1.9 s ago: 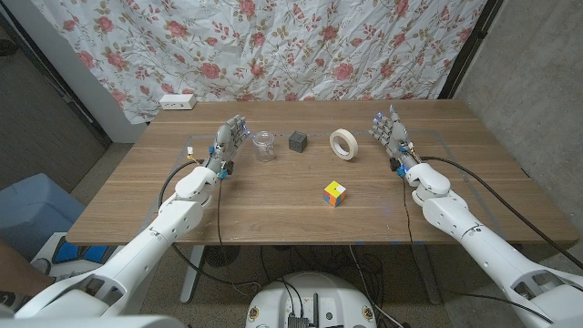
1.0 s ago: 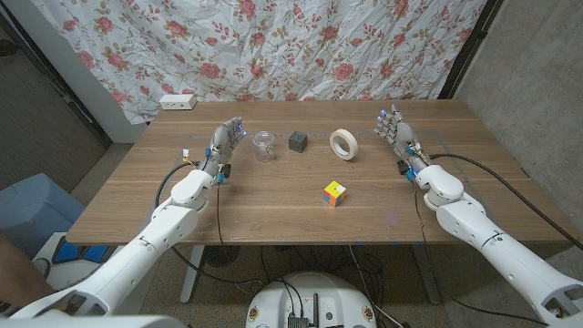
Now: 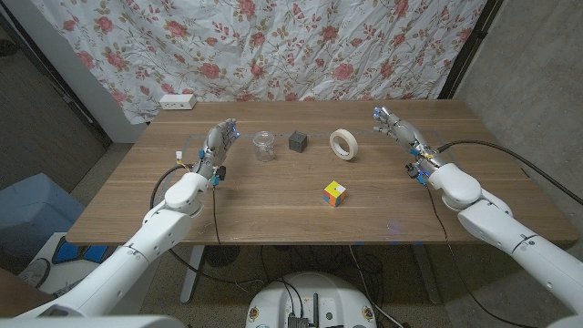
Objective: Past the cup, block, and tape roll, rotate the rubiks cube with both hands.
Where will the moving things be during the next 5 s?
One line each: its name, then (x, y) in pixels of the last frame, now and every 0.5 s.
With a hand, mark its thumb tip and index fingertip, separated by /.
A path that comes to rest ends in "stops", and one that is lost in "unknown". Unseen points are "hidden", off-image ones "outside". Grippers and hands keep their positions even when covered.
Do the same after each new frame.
right robot hand: (383, 108)/(375, 109) (373, 115)/(367, 111) (363, 122)/(359, 113) (355, 132)/(352, 118) (355, 147)/(349, 125) (354, 158)/(345, 134) (354, 168)/(341, 143) (353, 178)/(336, 151) (353, 184)/(332, 159) (352, 189)/(329, 165) (351, 194)/(326, 171)

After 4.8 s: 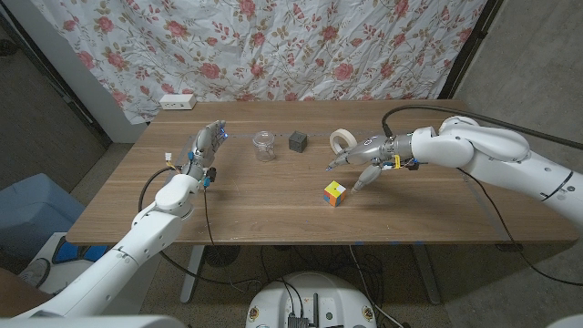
right robot hand: (352, 192)/(327, 169) (351, 197)/(325, 174) (350, 202)/(322, 179) (350, 203)/(321, 183) (349, 203)/(320, 186) (347, 203)/(320, 187) (346, 202)/(322, 188) (345, 201)/(324, 187) stops

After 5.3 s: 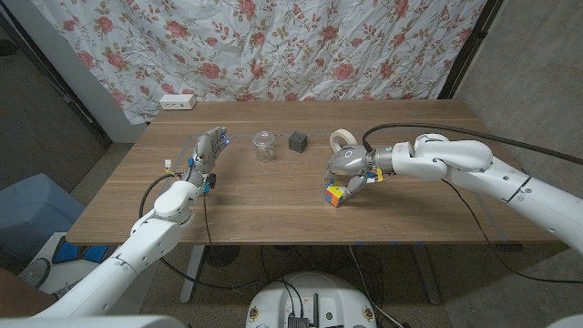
rubiks cube: (336, 194) (334, 190) (330, 184) (327, 177) (326, 169) (327, 161) (328, 153) (326, 147) (323, 142) (321, 138) (319, 136)
left robot hand: (218, 128)/(226, 128) (218, 126)/(227, 126) (220, 122)/(228, 121) (225, 116)/(233, 114) (233, 110)/(242, 108) (243, 108)/(253, 105) (253, 107)/(264, 102) (265, 110)/(277, 104) (273, 112)/(285, 107) (281, 114)/(293, 109) (285, 117)/(298, 112)
right robot hand: (342, 200)/(326, 185) (339, 196)/(325, 181) (336, 190)/(323, 175) (334, 182)/(323, 167) (335, 173)/(325, 158) (336, 165)/(327, 150) (336, 158)/(329, 142) (334, 152)/(328, 136) (331, 149)/(326, 132) (328, 146)/(325, 127) (326, 144)/(323, 126)

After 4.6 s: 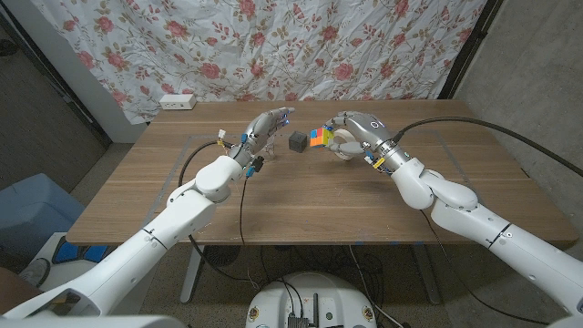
left robot hand: (282, 114)/(294, 109) (285, 117)/(299, 113) (288, 121)/(303, 117) (291, 123)/(306, 119) (292, 125)/(308, 120) (294, 127)/(309, 122) stops

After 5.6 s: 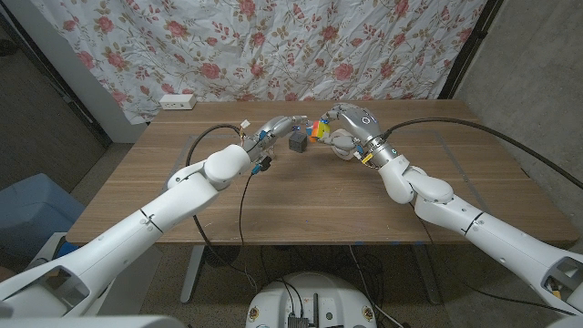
left robot hand: (296, 128)/(311, 124) (296, 127)/(311, 124) (295, 127)/(312, 123) (295, 127)/(312, 123) (294, 128)/(312, 124) (294, 128)/(312, 124) (294, 128)/(312, 124) (291, 125)/(310, 121) (285, 120)/(304, 116) (277, 114)/(293, 110) (267, 110)/(281, 105)

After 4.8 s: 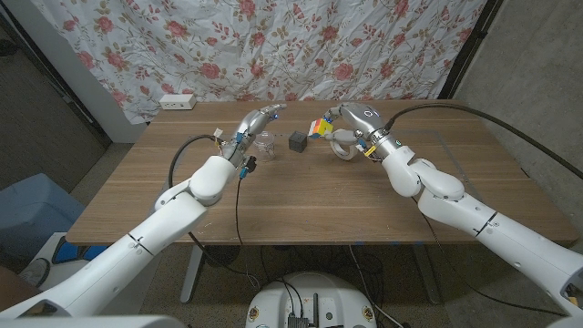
rubiks cube: (321, 128) (317, 133) (315, 139) (316, 147) (317, 153) (317, 159) (315, 164) (313, 168) (311, 172) stops
left robot hand: (271, 111)/(286, 106) (261, 109)/(273, 104) (251, 108)/(263, 102) (244, 107)/(254, 102) (237, 109)/(245, 105) (231, 112)/(239, 109) (226, 116)/(235, 113) (222, 120)/(230, 118) (220, 125)/(228, 122) (219, 129)/(228, 127) (217, 132)/(226, 130)
right robot hand: (323, 137)/(324, 118) (321, 139)/(319, 123) (319, 144)/(316, 128) (318, 150)/(315, 135) (319, 155)/(316, 141) (318, 160)/(315, 146) (315, 164)/(312, 149) (313, 169)/(309, 153) (311, 173)/(306, 156) (309, 174)/(304, 157) (308, 175)/(301, 158)

